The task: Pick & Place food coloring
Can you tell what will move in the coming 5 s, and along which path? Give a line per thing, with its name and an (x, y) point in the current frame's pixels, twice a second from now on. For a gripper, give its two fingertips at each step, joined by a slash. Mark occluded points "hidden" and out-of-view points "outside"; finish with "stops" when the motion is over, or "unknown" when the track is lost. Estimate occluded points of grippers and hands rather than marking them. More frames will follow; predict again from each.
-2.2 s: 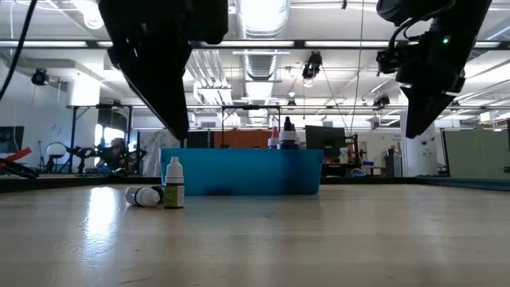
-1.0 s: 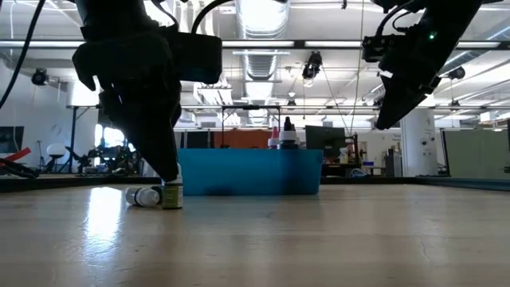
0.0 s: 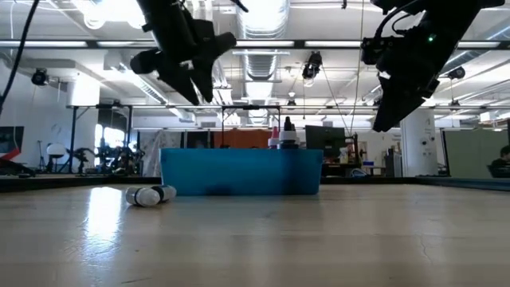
white-capped food coloring bottle: (143, 196) (143, 196) (143, 196) (143, 196) (142, 197) (166, 147) (199, 79) hidden hidden hidden hidden
robot's left gripper: (201, 102)/(211, 100) (181, 86)/(187, 73) (163, 175)/(144, 183) (171, 188)/(148, 198) (156, 201)/(143, 205) (159, 191)/(154, 191) (202, 86)/(205, 85) (211, 77)/(219, 73) (190, 135)/(190, 126) (184, 163)/(185, 165) (174, 192)/(174, 196)
robot's right gripper: (376, 132)/(382, 131) (384, 138)/(392, 138) (391, 140)/(396, 141) (391, 140)/(397, 142) (393, 143)/(399, 144) (403, 154)/(408, 153) (403, 155)/(407, 154) (409, 157)/(413, 157) (409, 159)/(411, 158) (414, 161)/(415, 161) (421, 172)/(423, 170)

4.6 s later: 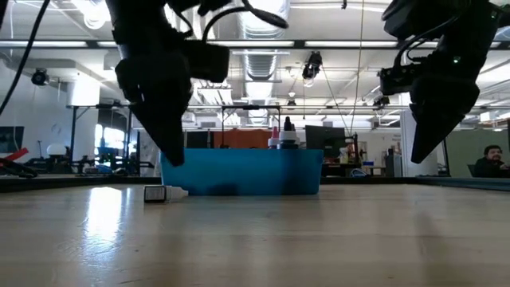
black-label food coloring bottle: (166, 194) (158, 194) (160, 184) (217, 111) hidden hidden hidden hidden hidden hidden hidden
robot's left gripper: (182, 164)/(183, 166) (172, 194)/(173, 199) (160, 204)/(159, 207) (235, 110)/(236, 109) (243, 95)/(253, 94) (232, 4)/outside (192, 39)/(197, 20) (131, 28)/(129, 9) (127, 51)/(124, 32) (132, 92)/(130, 75) (134, 87)/(132, 70)
robot's right gripper: (415, 163)/(416, 162) (421, 172)/(423, 170) (421, 172)/(422, 170) (420, 172)/(422, 170) (415, 171)/(419, 168) (392, 138)/(396, 139) (374, 66)/(369, 91) (389, 14)/(382, 40) (402, 3)/(388, 33) (398, 62)/(390, 89) (403, 51)/(392, 80)

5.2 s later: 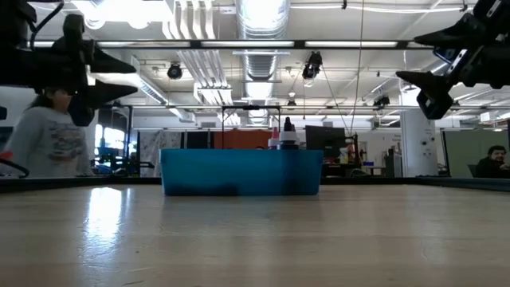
robot's left gripper: (136, 91)/(137, 76) (136, 93)/(138, 79) (136, 94)/(138, 79) (136, 94)/(138, 81) (126, 71)/(111, 63) (137, 90)/(132, 80) stops
robot's right gripper: (409, 46)/(395, 76) (423, 35)/(404, 69) (422, 39)/(403, 72) (422, 39)/(403, 73) (422, 39)/(403, 73) (422, 39)/(403, 73) (422, 39)/(403, 73) (432, 39)/(405, 58) (431, 47)/(404, 67) stops

